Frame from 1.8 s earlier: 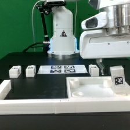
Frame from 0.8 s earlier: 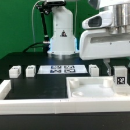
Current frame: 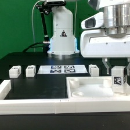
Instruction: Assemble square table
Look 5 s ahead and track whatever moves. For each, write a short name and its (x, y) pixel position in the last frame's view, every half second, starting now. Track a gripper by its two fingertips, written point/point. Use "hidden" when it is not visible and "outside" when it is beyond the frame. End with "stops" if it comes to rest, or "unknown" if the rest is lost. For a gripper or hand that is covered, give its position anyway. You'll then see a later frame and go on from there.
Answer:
gripper: (114, 74)/(125, 74) (116, 73)/(123, 75) (118, 73)/(122, 75) (115, 72)/(125, 76) (111, 73)/outside (108, 73)/outside (106, 75)/outside (107, 75)/outside (113, 74)/(124, 74) (114, 74)/(125, 74) (115, 74)/(124, 75)

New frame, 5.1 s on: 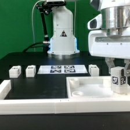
gripper: (116, 74)/(124, 75) (117, 73)/(122, 76) (117, 73)/(123, 76) (112, 73)/(129, 77) (110, 74)/outside (108, 75)/outside (111, 75)/outside (115, 75)/(127, 75) (114, 75)/(126, 75) (115, 75)/(124, 76) (117, 74)/(122, 76)

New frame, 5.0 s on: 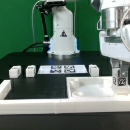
gripper: (117, 74)/(122, 76) (119, 74)/(122, 76) (111, 74)/(128, 77) (108, 74)/outside (108, 75)/outside (106, 76)/outside (113, 76)/(124, 75) (113, 75)/(124, 76) (114, 75)/(123, 77) (116, 75)/(121, 77) (117, 74)/(120, 77)

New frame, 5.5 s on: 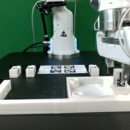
white table leg with tags: (120, 82) (120, 82) (120, 82) (120, 82) (120, 82) (120, 82) (120, 82) (119, 81) (116, 82) (117, 82) (118, 81)
gripper: (113, 74)/(124, 79) (110, 75)/outside (109, 76)/outside (107, 77)/outside (112, 77)/(128, 76) (114, 77)/(125, 77) (115, 76)/(126, 77) (116, 76)/(125, 77) (115, 76)/(119, 78) (118, 75)/(120, 78) (119, 74)/(120, 79)

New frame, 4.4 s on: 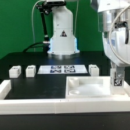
gripper: (117, 75)/(119, 78) (120, 75)/(120, 79) (117, 74)/(122, 80) (116, 70)/(129, 74) (113, 63)/(128, 64) (106, 64)/(126, 65) (95, 64)/(116, 64) (94, 65)/(117, 64) (92, 65)/(116, 63) (94, 68)/(116, 66) (93, 68)/(116, 66)

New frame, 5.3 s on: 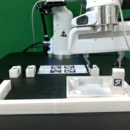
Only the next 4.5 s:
gripper: (93, 68)/(115, 67) (92, 66)/(113, 65) (90, 67)/(110, 66) (87, 67)/(106, 66) (85, 67)/(103, 66) (89, 65)/(107, 64) (88, 64)/(105, 63) (81, 64)/(98, 64) (83, 65)/(99, 66) (83, 65)/(99, 66)

